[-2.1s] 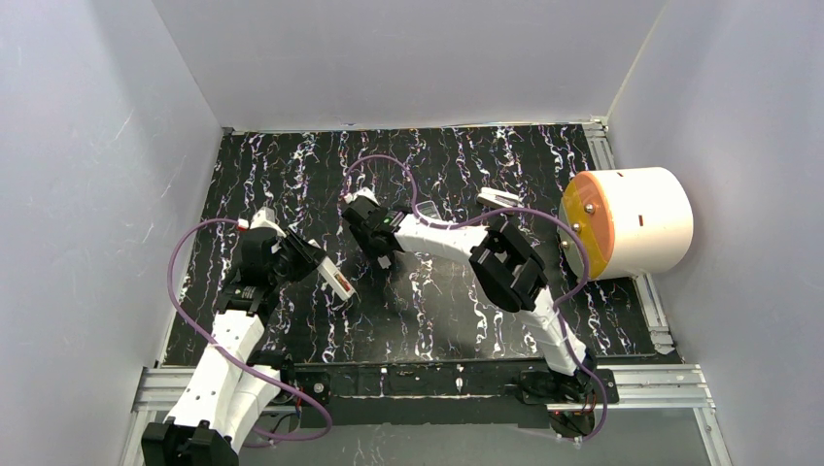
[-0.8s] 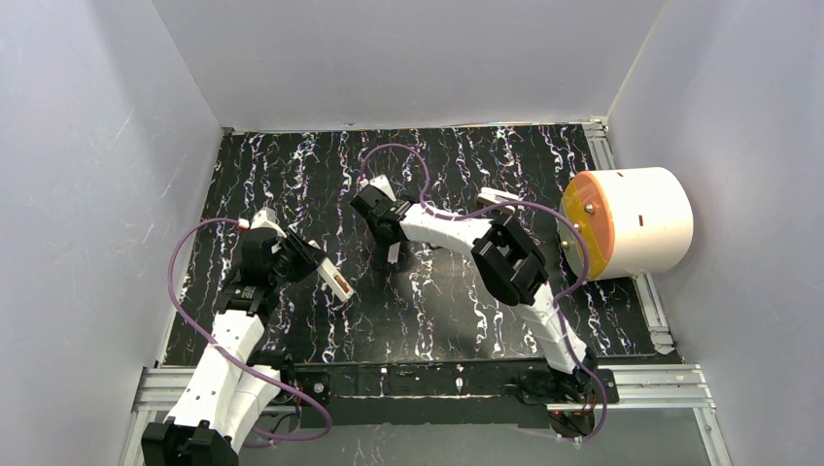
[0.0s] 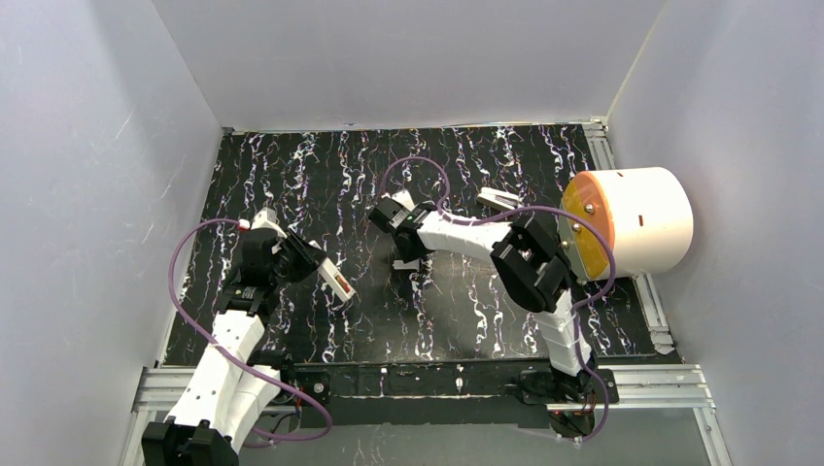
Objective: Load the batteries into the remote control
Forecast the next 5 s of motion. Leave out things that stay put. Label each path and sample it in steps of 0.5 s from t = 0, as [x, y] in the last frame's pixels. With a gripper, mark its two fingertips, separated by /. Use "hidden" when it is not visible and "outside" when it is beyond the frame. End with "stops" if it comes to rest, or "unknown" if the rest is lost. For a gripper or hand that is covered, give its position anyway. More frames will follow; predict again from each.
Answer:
white remote control: [331, 272] [331, 272] [330, 273] [331, 272] [331, 272] [335, 272] [358, 267] [373, 262] stops
small white battery cover: [406, 265] [403, 274] hidden hidden hidden hidden hidden [390, 264] [380, 272] [381, 275] [380, 280]
robot's left gripper: [319, 255]/[323, 252] [320, 254]/[324, 251] [317, 256]/[321, 253] [317, 256]/[321, 253] [318, 255]/[322, 252] [322, 254]/[326, 251] [351, 250]/[355, 248] [368, 245]/[371, 243] [370, 243]/[373, 241] [372, 246]/[375, 244] [374, 249]/[377, 248]
robot's right gripper: [415, 256]/[425, 252] [414, 274]/[427, 267] [407, 282]/[423, 269] [401, 288]/[415, 276] [402, 286]/[412, 279] [405, 284]/[411, 279] [413, 272]/[420, 268] [394, 276]/[400, 273] [388, 288]/[394, 284] [389, 291]/[396, 286] [389, 296]/[395, 291]

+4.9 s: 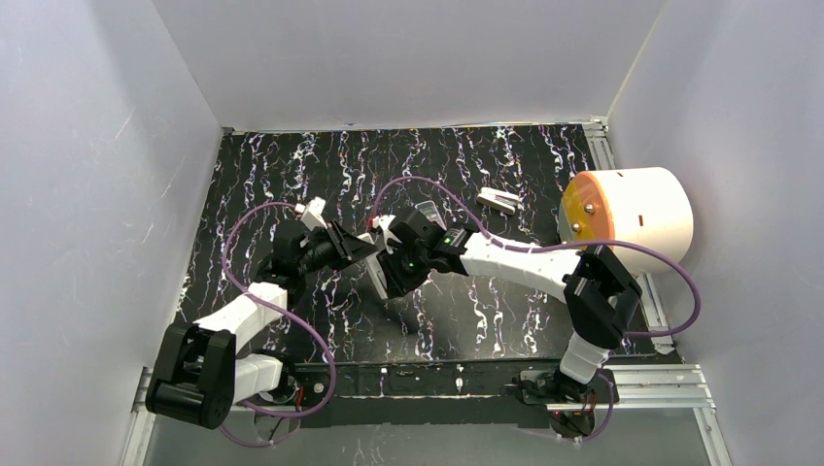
small white battery cover: [380, 279] [380, 282] [379, 281] [384, 278] hidden hidden hidden hidden hidden hidden [398, 269]
robot's right gripper: [389, 295]/[395, 290] [388, 298]/[394, 294] [387, 297]/[393, 293] [390, 296]/[397, 291] [392, 288]/[400, 282] [398, 287]/[406, 281] [397, 280]/[404, 274] [396, 281]/[404, 274] [398, 286]/[406, 279] [396, 287]/[407, 278] [385, 277]/[406, 264]

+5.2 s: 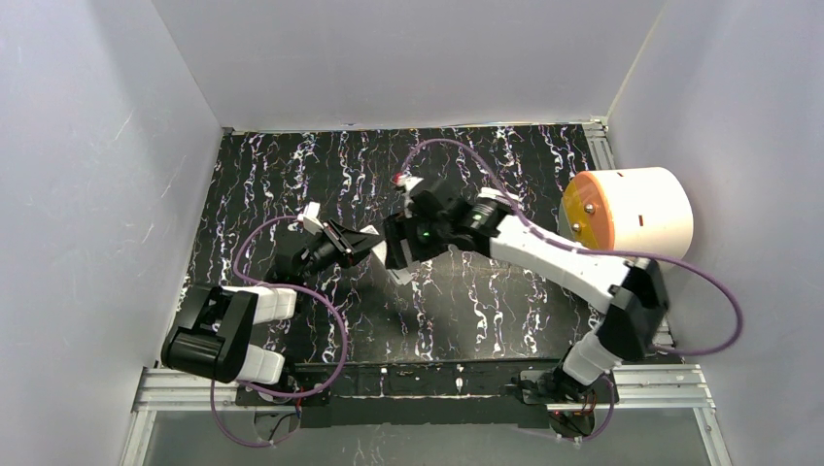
white remote control: [388, 255] [386, 227] [384, 206] [381, 202] [379, 200] [377, 198] [375, 195] [369, 190] [361, 185] stops
small white battery cover: [398, 269] [399, 242] [399, 220] [397, 215] [394, 213] [392, 211] [390, 208] [385, 201] [378, 195] stops
robot's left gripper: [381, 240]/[382, 237] [379, 210]/[379, 207] [376, 191]/[375, 188] [374, 186]/[372, 183] [371, 183]/[370, 180] [369, 180]/[368, 177] [369, 180]/[368, 177] [359, 172]/[357, 170] [350, 170]/[349, 168] stops
robot's right gripper: [387, 264]/[413, 255] [397, 227]/[417, 239] [402, 202]/[412, 218] [400, 206]/[404, 213] [398, 208]/[400, 213] [394, 207]/[396, 212] [395, 208]/[397, 212] [385, 199]/[388, 203] [377, 194]/[380, 198] [368, 186]/[370, 189] [370, 189]/[373, 192]

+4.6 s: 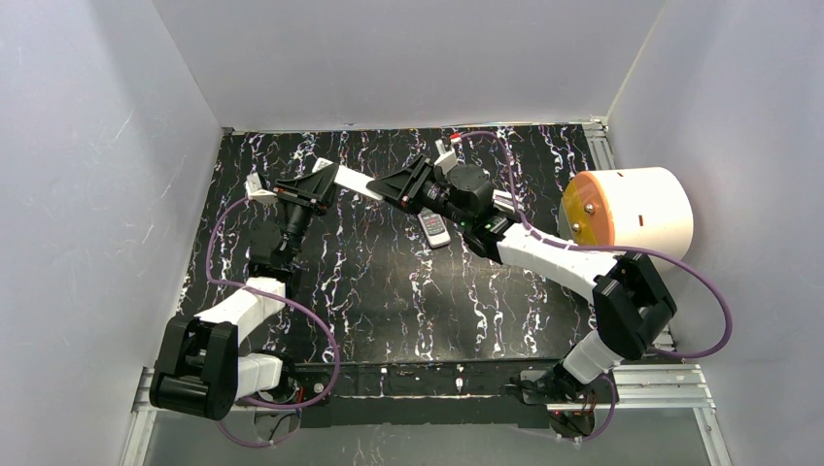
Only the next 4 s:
white remote control: [350, 179] [364, 193] [385, 219] [384, 225] [390, 220] [403, 219] hidden hidden [412, 243]
small white battery cover: [368, 188] [380, 206] [398, 233] hidden hidden hidden hidden hidden hidden
robot's left gripper: [342, 167]/[340, 165] [354, 175]/[353, 172] [381, 200]/[381, 198] [386, 206]/[386, 206] [374, 211]/[382, 208] [319, 244]/[349, 230] [312, 255]/[345, 242] [278, 261]/[314, 243] [262, 249]/[302, 234]
robot's right gripper: [367, 186]/[370, 189] [377, 197]/[381, 202] [391, 218]/[400, 219] [388, 244]/[390, 242] [386, 231]/[388, 231] [407, 243]/[411, 241] [417, 245]/[421, 242] [411, 254]/[423, 245] [413, 234]/[436, 225]

